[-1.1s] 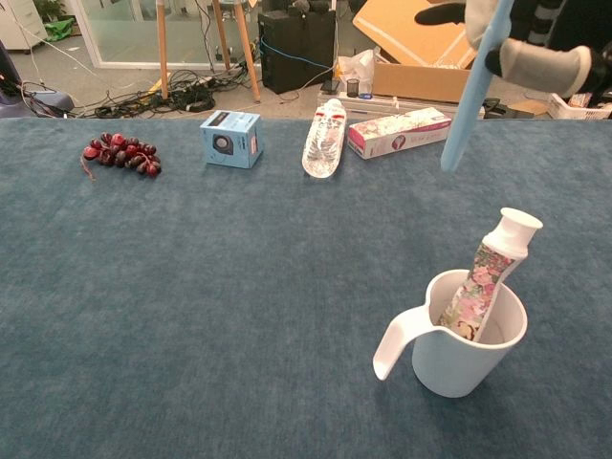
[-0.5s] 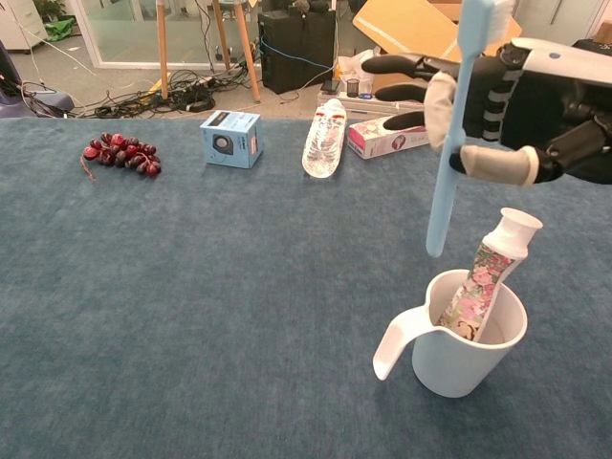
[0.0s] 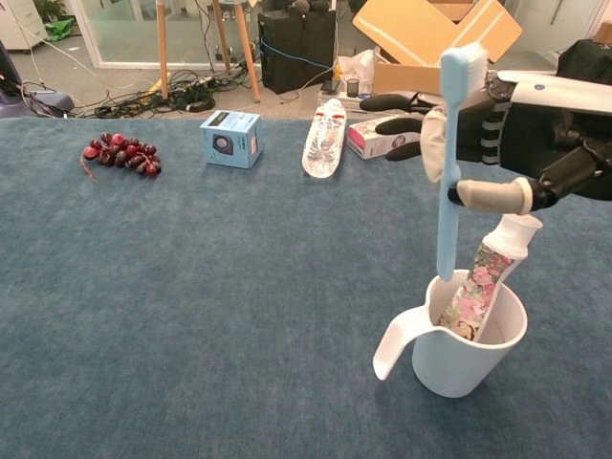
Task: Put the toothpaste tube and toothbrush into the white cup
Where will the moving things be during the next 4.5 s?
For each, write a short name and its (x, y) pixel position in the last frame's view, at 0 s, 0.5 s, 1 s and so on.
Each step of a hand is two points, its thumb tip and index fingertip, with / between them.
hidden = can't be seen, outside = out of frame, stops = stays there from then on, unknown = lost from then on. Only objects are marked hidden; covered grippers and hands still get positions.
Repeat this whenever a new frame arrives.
light blue toothbrush: (454, 158) (469, 175) (484, 190) (480, 230) (454, 290) (437, 282) (441, 275) stops
five-fingered robot hand: (449, 194)/(434, 177) (466, 210)/(450, 195) (478, 226)/(463, 209) (480, 238)/(466, 218) (483, 239)/(466, 217) (504, 220)/(477, 195) (541, 202)/(508, 170) (568, 201)/(532, 160) outside outside

